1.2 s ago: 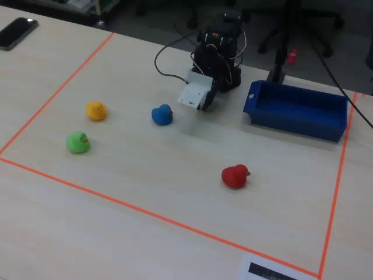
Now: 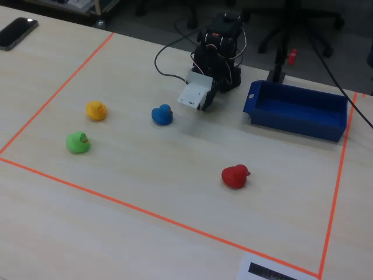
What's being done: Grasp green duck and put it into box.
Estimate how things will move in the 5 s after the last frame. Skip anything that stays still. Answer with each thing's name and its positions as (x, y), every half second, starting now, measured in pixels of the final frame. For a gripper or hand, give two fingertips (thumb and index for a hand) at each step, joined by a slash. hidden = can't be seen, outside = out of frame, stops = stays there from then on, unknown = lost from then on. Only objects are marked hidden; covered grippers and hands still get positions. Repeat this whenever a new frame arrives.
human hand: outside outside outside outside outside outside outside outside outside (365, 167)/(372, 171) (360, 177)/(369, 184)
gripper: (200, 110)/(200, 110) (200, 110)/(200, 110) (200, 110)/(200, 110) (198, 109)/(198, 109) (126, 66)/(126, 66) (52, 21)/(51, 27) (62, 66)/(68, 81) (41, 90)/(47, 107) (44, 111)/(48, 128) (47, 116)/(50, 134) (68, 135)/(71, 153)

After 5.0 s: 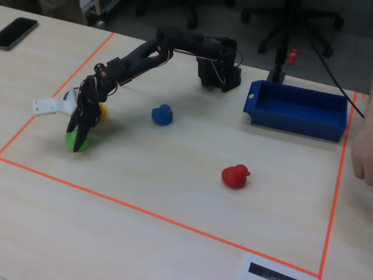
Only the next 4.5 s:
green rubber duck: (78, 141) (112, 126) (146, 111) (173, 99) hidden hidden hidden (281, 103) stops
gripper: (68, 135)/(71, 153) (73, 137)/(76, 149) (89, 126)/(89, 128) (205, 100)/(207, 101) (275, 97)/(279, 98) (273, 94)/(287, 98) (260, 102)/(273, 104) (208, 98)/(208, 98) (199, 116)/(199, 116) (203, 111)/(205, 112)

